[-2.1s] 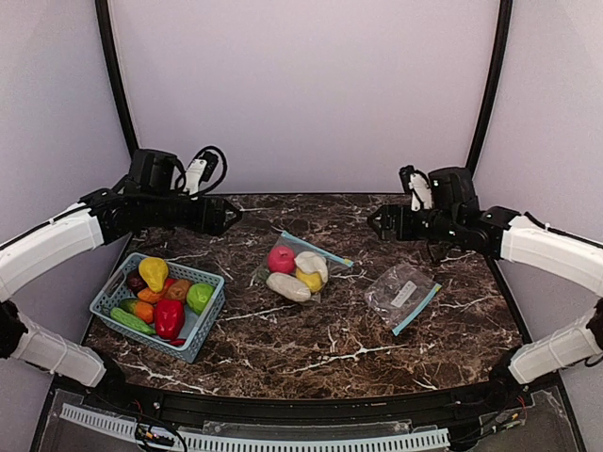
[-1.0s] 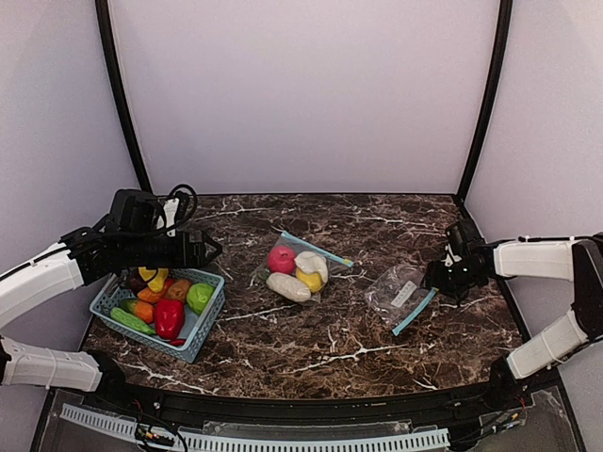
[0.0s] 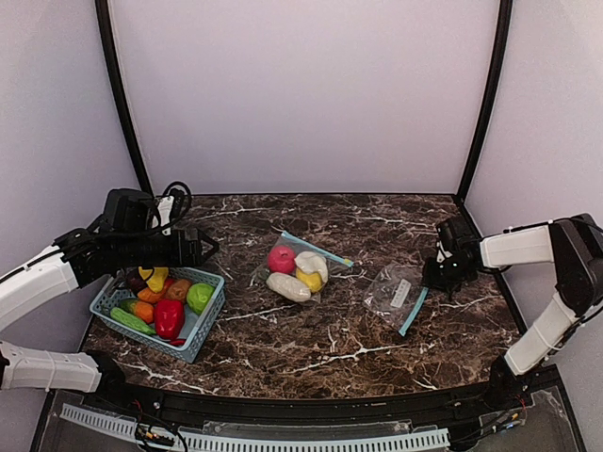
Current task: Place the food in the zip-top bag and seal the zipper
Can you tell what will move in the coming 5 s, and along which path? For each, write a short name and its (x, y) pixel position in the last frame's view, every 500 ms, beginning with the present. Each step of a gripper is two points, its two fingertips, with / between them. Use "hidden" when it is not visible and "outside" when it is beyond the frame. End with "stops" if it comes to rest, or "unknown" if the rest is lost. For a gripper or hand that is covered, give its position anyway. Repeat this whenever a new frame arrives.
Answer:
empty clear zip-top bag: (396, 297) (386, 303) (383, 305) (383, 305) (375, 296) (359, 279) (338, 273) (316, 278) (312, 276) (308, 267) (311, 268)
robot's left gripper: (190, 248)/(218, 246) (190, 248)/(217, 246) (189, 249)/(216, 246) (194, 252)/(220, 248) (194, 255)/(220, 250) (215, 255)/(237, 248) (292, 257)/(313, 248) (297, 266)/(318, 257) (302, 264)/(307, 262) (299, 254)/(299, 254) (288, 249)/(288, 250)
robot's right gripper: (423, 281)/(432, 284) (404, 279)/(411, 280) (381, 285)/(399, 283) (358, 316)/(375, 312) (362, 324)/(370, 323) (359, 297)/(359, 297) (338, 291)/(339, 291) (317, 298)/(317, 298) (316, 298)/(316, 298) (319, 280)/(341, 267) (344, 248)/(353, 244)

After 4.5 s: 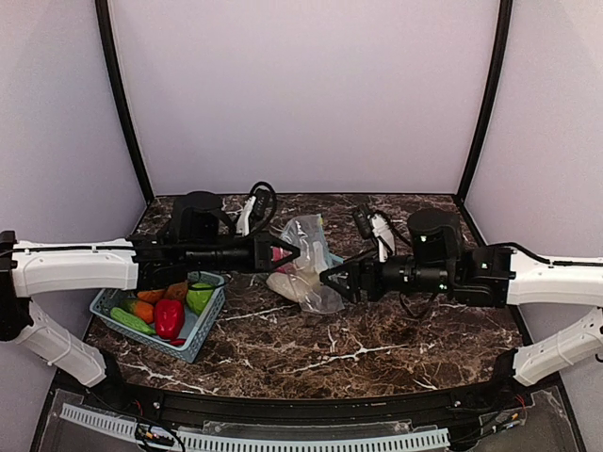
empty clear zip-top bag: (308, 266) (311, 268) (312, 274) (314, 283) (318, 298) (321, 312) (316, 318) stops
robot's left gripper: (298, 253)/(299, 253) (288, 250)/(288, 250) (286, 262)/(286, 262) (287, 259)/(283, 268) (254, 225)/(273, 246) (291, 252)/(302, 271) (308, 258)/(311, 266) (313, 261)/(314, 266) stops
robot's right gripper: (322, 276)/(344, 264) (344, 248)/(352, 244) (345, 242)/(345, 240) (346, 239)/(346, 239) (345, 261)/(345, 261) (337, 281)/(337, 281) (330, 286)/(330, 286) (330, 287)/(329, 287) (328, 285)/(328, 281) (323, 267)/(324, 262) (322, 264)/(322, 263)

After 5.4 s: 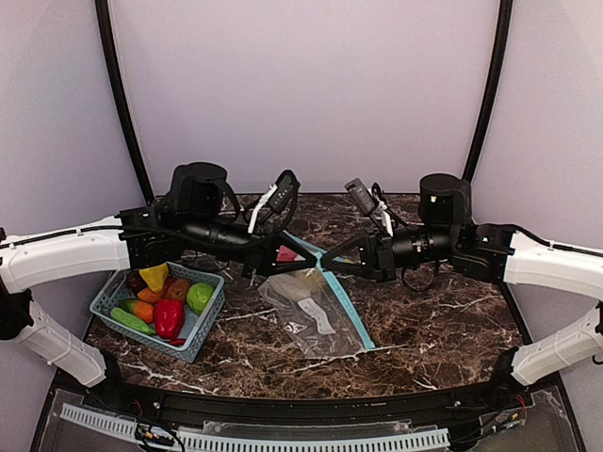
empty clear zip-top bag: (316, 312) (316, 308) (314, 300) (312, 291) (307, 288) (300, 285) (294, 281) (286, 279) (279, 274) (272, 272) (278, 291)
robot's left gripper: (314, 260)/(314, 260) (311, 254)/(311, 255) (301, 243)/(301, 244) (289, 241)/(290, 241) (277, 237)/(278, 237) (271, 232)/(271, 232) (264, 226)/(265, 227) (257, 222)/(258, 222) (250, 220)/(250, 220) (247, 219)/(247, 219) (260, 241)/(260, 241)
robot's right gripper: (322, 263)/(322, 263) (324, 263)/(325, 262) (326, 262)/(326, 261) (324, 263)/(325, 263) (321, 267)/(322, 267) (320, 269)/(321, 268) (320, 271)/(321, 270) (321, 276)/(322, 275) (323, 283)/(324, 282) (324, 289)/(326, 287) (325, 290)/(331, 283)

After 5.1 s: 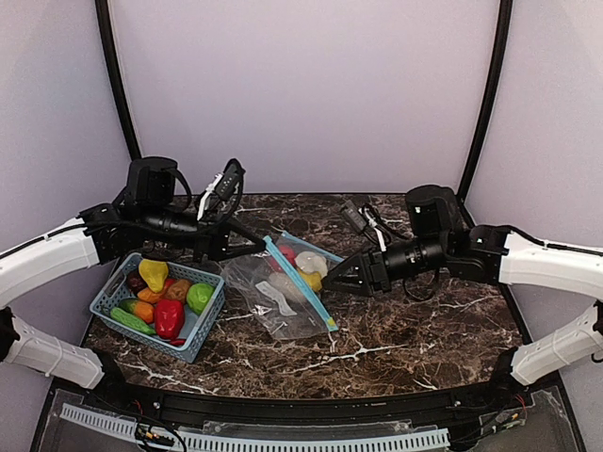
empty clear zip-top bag: (280, 296) (291, 311) (293, 309) (295, 310) (296, 312) (296, 311) (293, 307) (293, 306) (293, 306) (290, 303) (287, 302)
robot's left gripper: (264, 246)/(264, 246) (281, 263)/(281, 263) stops
robot's right gripper: (323, 285)/(329, 278) (315, 284)/(321, 276) (313, 290)/(318, 281) (313, 289)/(317, 280) (313, 289)/(317, 279) (312, 289)/(316, 279) (312, 289)/(316, 280) (318, 286)/(324, 277) (316, 289)/(322, 281) (314, 294)/(319, 287) (314, 291)/(316, 288)

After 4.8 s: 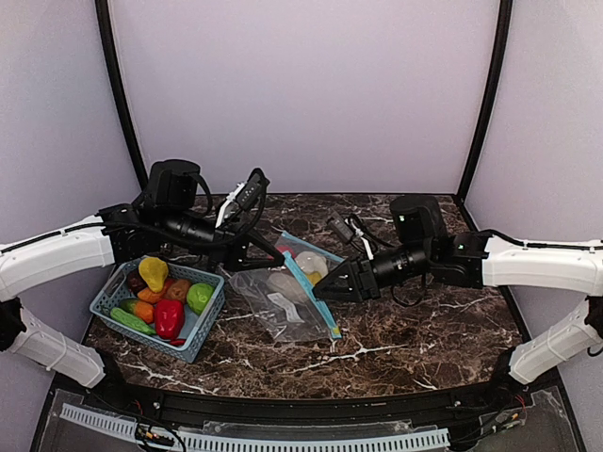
empty clear zip-top bag: (287, 302) (287, 302) (304, 298) (317, 282) (321, 278) (315, 285) (310, 287) (309, 289) (315, 288) (306, 292) (309, 296)
robot's left gripper: (283, 260)/(283, 261) (283, 261)/(283, 261) (282, 246)/(285, 262) (267, 240)/(288, 245) (295, 262)/(314, 258) (294, 270)/(313, 267) (290, 275)/(302, 273) (294, 267)/(295, 267) (302, 266)/(303, 266) (306, 268)/(307, 268) (294, 272)/(294, 272)
robot's right gripper: (315, 293)/(317, 288) (314, 290)/(314, 288) (320, 280)/(320, 280) (334, 262)/(335, 262) (319, 273)/(320, 273) (317, 275)/(317, 275) (318, 275)/(318, 275) (325, 273)/(325, 273) (342, 269)/(343, 269) (319, 293)/(341, 287) (335, 297)/(353, 293)

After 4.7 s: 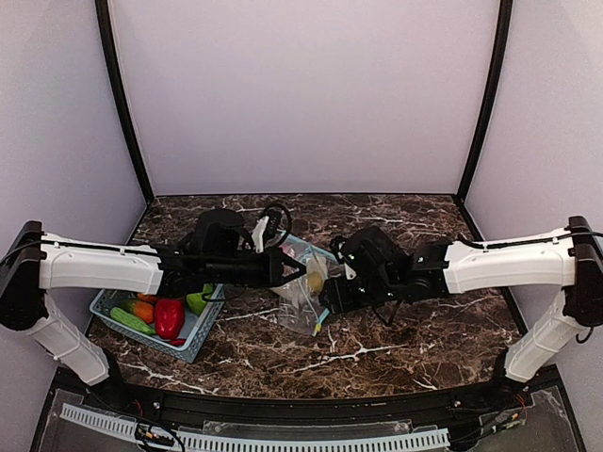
empty clear zip-top bag: (302, 294) (314, 298) (308, 298) (315, 295) (318, 293) (318, 295) (318, 295) (317, 296) (312, 301) (311, 298) (307, 291)
robot's left gripper: (304, 270)/(304, 270) (289, 280)/(289, 280) (293, 275)/(293, 275) (280, 276)/(291, 277) (278, 228)/(306, 244) (283, 247)/(305, 266) (288, 250)/(301, 262) (292, 255)/(300, 263) (293, 272)/(294, 273) (284, 271)/(285, 271) (282, 264)/(282, 264)
robot's right gripper: (321, 298)/(343, 293) (339, 292)/(357, 289) (324, 293)/(341, 289) (330, 295)/(330, 295) (326, 294)/(327, 294) (324, 297)/(324, 297) (323, 298)/(323, 298) (323, 299)/(324, 299) (324, 299)/(328, 297) (330, 291)/(358, 290) (332, 294)/(363, 301)

